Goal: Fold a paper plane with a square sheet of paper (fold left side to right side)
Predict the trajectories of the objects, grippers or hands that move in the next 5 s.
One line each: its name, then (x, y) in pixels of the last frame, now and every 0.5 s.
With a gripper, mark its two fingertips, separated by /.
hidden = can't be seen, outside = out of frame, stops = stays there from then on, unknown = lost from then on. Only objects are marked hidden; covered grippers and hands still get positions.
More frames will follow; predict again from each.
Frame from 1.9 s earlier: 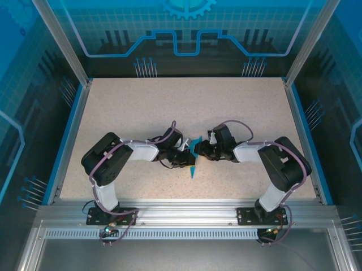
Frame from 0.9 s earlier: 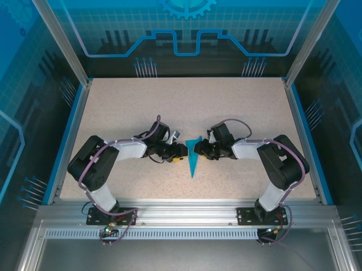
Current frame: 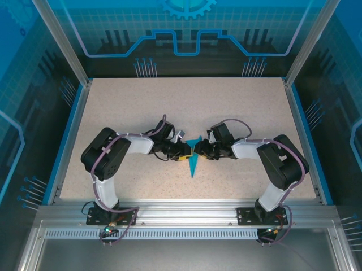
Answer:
robot's right gripper: (195, 151)/(199, 154) (194, 151)/(199, 154) (194, 151)/(199, 154) (194, 151)/(199, 154) (194, 151)/(199, 154) (197, 144)/(203, 148) (194, 143)/(201, 147) (193, 142)/(199, 146) stops

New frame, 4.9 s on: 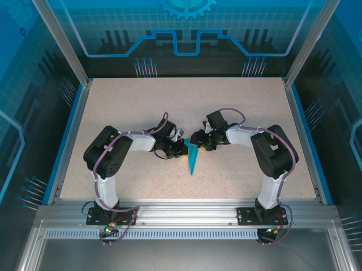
robot's left gripper: (188, 154)/(188, 154) (189, 154)/(189, 154) (189, 154)/(189, 154) (189, 154)/(189, 154) (189, 154)/(189, 154) (185, 154)/(189, 153) (193, 155)/(195, 155) (197, 159)/(200, 159) (195, 164)/(198, 163) (195, 164)/(197, 164) (195, 165)/(195, 165)
robot's right gripper: (191, 143)/(198, 147) (192, 142)/(200, 146) (196, 142)/(198, 143) (196, 147)/(197, 147) stops

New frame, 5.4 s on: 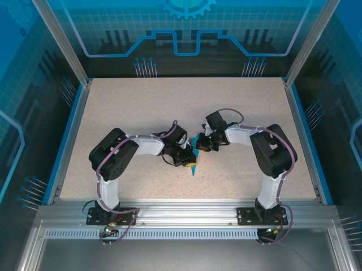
robot's right gripper: (197, 148)/(198, 148) (199, 143)/(200, 143) (202, 134)/(202, 134) (205, 134)/(205, 135) (197, 151)/(197, 151) (193, 151)/(194, 151) (195, 151)/(195, 151) (196, 145)/(196, 145) (199, 140)/(199, 140) (202, 132)/(203, 132) (201, 137)/(201, 137)

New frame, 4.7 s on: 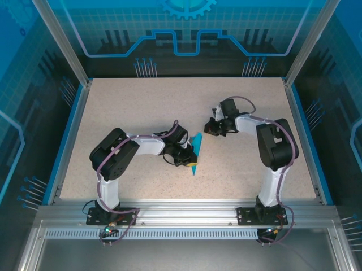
robot's left gripper: (196, 164)/(196, 164) (196, 164)/(196, 164) (196, 165)/(196, 164) (197, 167)/(198, 166) (195, 171)/(196, 171) (195, 172)/(196, 172) (194, 173)/(195, 172) (193, 175)/(194, 175) (190, 177)/(191, 177) (195, 172)/(196, 172) (193, 175)/(194, 175)
robot's right gripper: (205, 131)/(205, 132) (196, 145)/(196, 146) (194, 151)/(195, 151) stops

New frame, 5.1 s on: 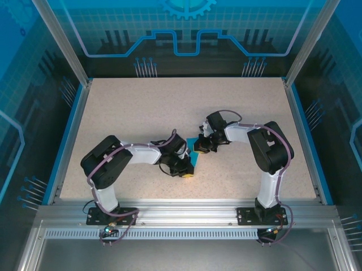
blue folded paper plane: (194, 151) (196, 149) (196, 148) (196, 148) (182, 142) (195, 157) (201, 156) (202, 156) (203, 156) (202, 154) (200, 120)
robot's left gripper: (192, 176)/(193, 176) (185, 167)/(187, 166) (162, 146)/(170, 143) (151, 143)/(164, 140) (143, 142)/(158, 137) (141, 141)/(157, 137) stops
robot's right gripper: (195, 151)/(195, 151) (196, 145)/(200, 146) (194, 145)/(205, 145) (199, 152)/(200, 152) (190, 146)/(190, 146) (201, 161)/(201, 161) (208, 160)/(211, 160) (203, 159)/(213, 158) (200, 164)/(209, 163) (202, 163)/(202, 163) (200, 130)/(200, 130)

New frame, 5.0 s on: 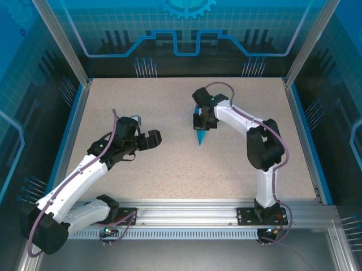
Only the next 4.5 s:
robot's left gripper: (138, 141)/(157, 136) (139, 142)/(158, 137) (141, 141)/(159, 137) (141, 141)/(160, 137) (139, 138)/(157, 133) (119, 127)/(137, 119) (112, 125)/(133, 123) (117, 128)/(136, 128) (120, 128)/(138, 128) (120, 128)/(138, 128)
robot's right gripper: (200, 129)/(200, 129) (200, 131)/(201, 131) (198, 132)/(202, 132) (197, 134)/(202, 133) (197, 129)/(205, 128) (218, 124)/(233, 122) (241, 139)/(262, 140) (235, 130)/(254, 128) (232, 128)/(251, 124) (232, 127)/(251, 124)

